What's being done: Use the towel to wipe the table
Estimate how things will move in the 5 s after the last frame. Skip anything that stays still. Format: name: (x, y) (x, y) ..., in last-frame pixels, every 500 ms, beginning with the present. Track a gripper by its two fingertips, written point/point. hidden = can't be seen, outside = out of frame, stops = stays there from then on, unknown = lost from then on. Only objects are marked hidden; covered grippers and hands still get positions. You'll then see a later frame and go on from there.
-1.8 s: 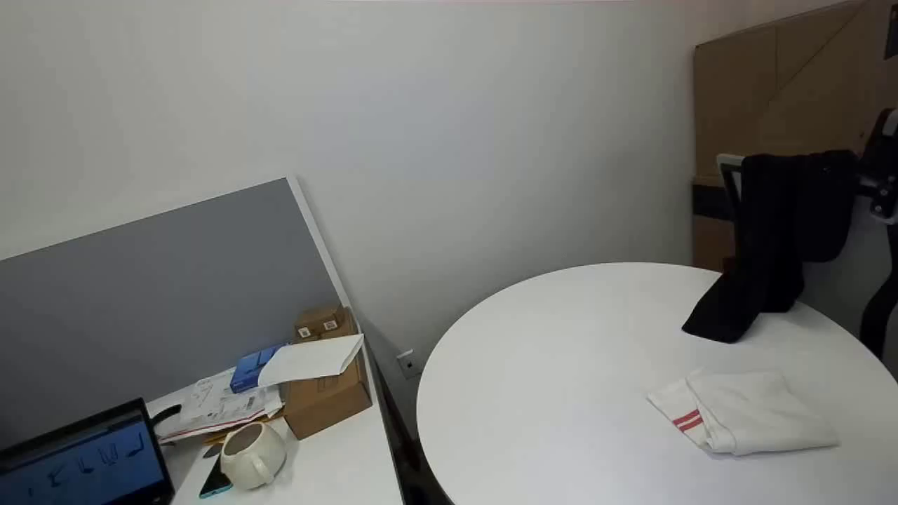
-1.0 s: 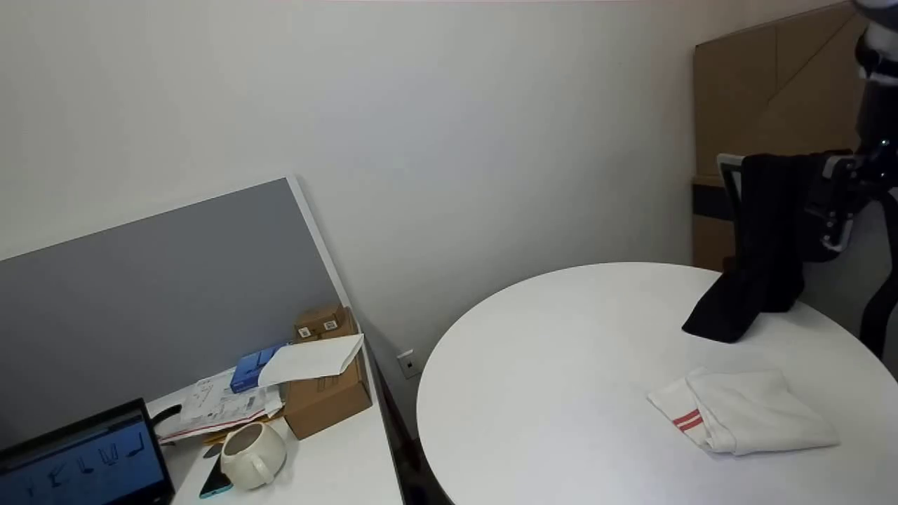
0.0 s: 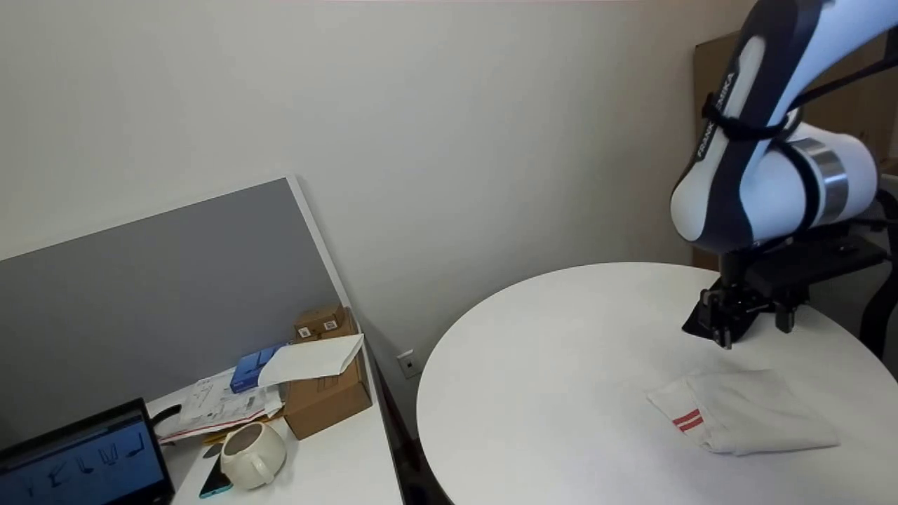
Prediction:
white towel with red stripes: (741, 412) (741, 412) (741, 412) (739, 412) (737, 411) (737, 411) (721, 423) (706, 418) (713, 387) (745, 358) (760, 368)
gripper: (780, 330)/(726, 347) (760, 365)/(717, 380) (766, 393)/(725, 408) (755, 403)/(740, 409) (750, 404)/(746, 406) (750, 404)/(746, 406) (738, 413)/(735, 414) (711, 411)/(708, 413) (723, 364)/(720, 366) (773, 342)/(769, 343) (785, 355)/(782, 356)

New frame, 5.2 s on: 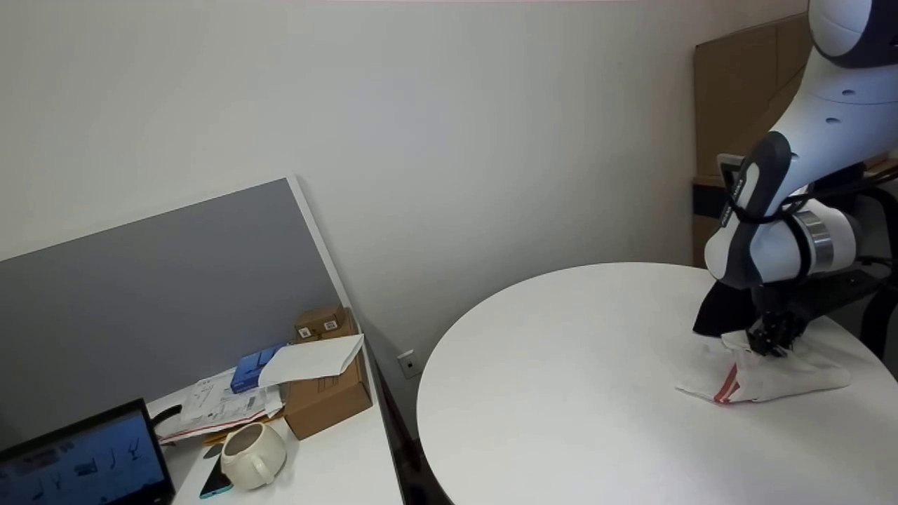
white towel with red stripes: (762, 372) (741, 404) (741, 450) (723, 431) (704, 412) (690, 396) (722, 420) (754, 439) (777, 401) (751, 375) (747, 378)
gripper: (784, 359)/(781, 360) (761, 385)/(758, 387) (757, 423)/(754, 425) (758, 416)/(755, 418) (733, 379)/(730, 380) (704, 376)/(701, 378) (711, 401)/(708, 403) (772, 416)/(769, 418) (787, 365)/(784, 367) (742, 333)/(739, 334) (736, 343)/(735, 345)

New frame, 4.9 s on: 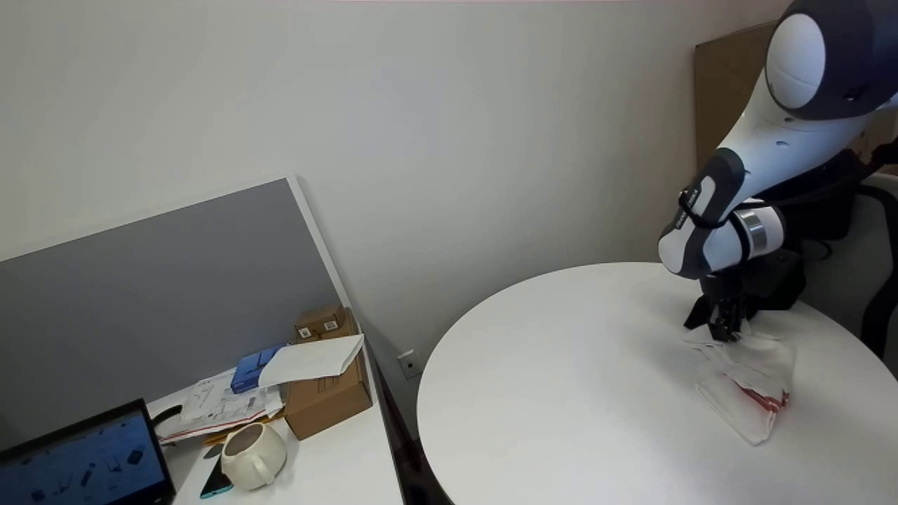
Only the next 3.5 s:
white towel with red stripes: (745, 376) (763, 391) (781, 406) (790, 414) (798, 420) stops
gripper: (737, 342)/(735, 344) (738, 345)/(737, 347) (766, 365)/(765, 368) (777, 383)/(779, 391) (764, 354)/(763, 377) (748, 296)/(726, 319) (746, 263)/(712, 282) (767, 228)/(726, 247)

